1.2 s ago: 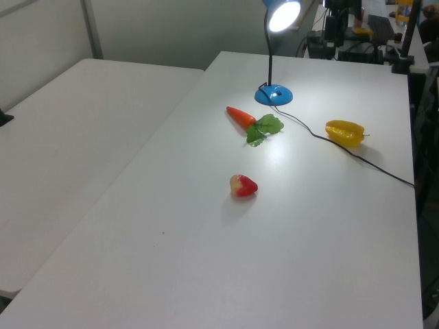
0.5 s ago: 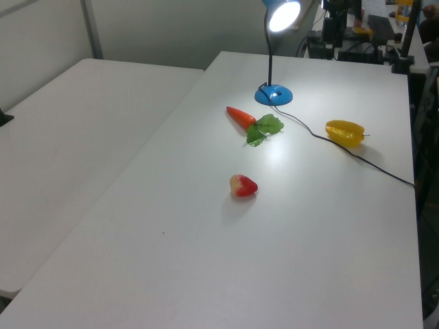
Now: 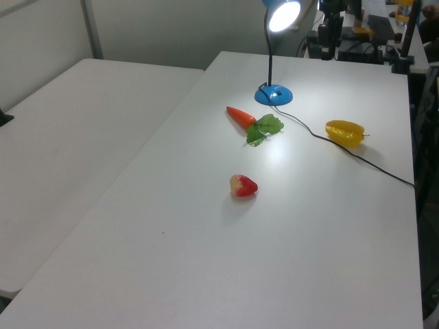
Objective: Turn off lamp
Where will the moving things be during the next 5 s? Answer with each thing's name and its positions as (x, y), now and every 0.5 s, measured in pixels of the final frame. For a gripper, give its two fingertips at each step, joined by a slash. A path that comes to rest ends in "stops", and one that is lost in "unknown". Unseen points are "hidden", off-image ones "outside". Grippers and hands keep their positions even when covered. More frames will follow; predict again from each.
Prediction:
gripper: (330, 56)/(326, 60) (313, 50)/(312, 50) (299, 50)/(299, 50) (297, 62)/(297, 62) (291, 73)/(290, 73) (288, 80)/(287, 80) (284, 84)/(284, 84) (280, 87)/(280, 87) (280, 91)/(279, 91) stops

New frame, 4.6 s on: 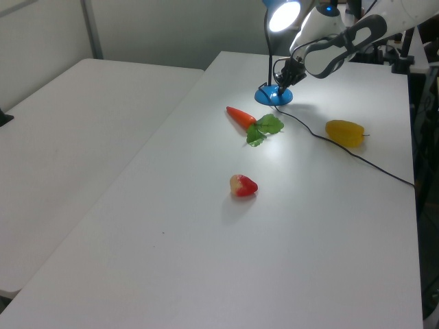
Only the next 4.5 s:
gripper: (280, 92)/(280, 92) (280, 94)/(280, 94) (280, 94)/(280, 94) (280, 94)/(280, 94) (280, 95)/(280, 95) (280, 92)/(280, 92) (286, 80)/(286, 80) (299, 70)/(299, 70) (319, 57)/(313, 62) (328, 52)/(319, 62)

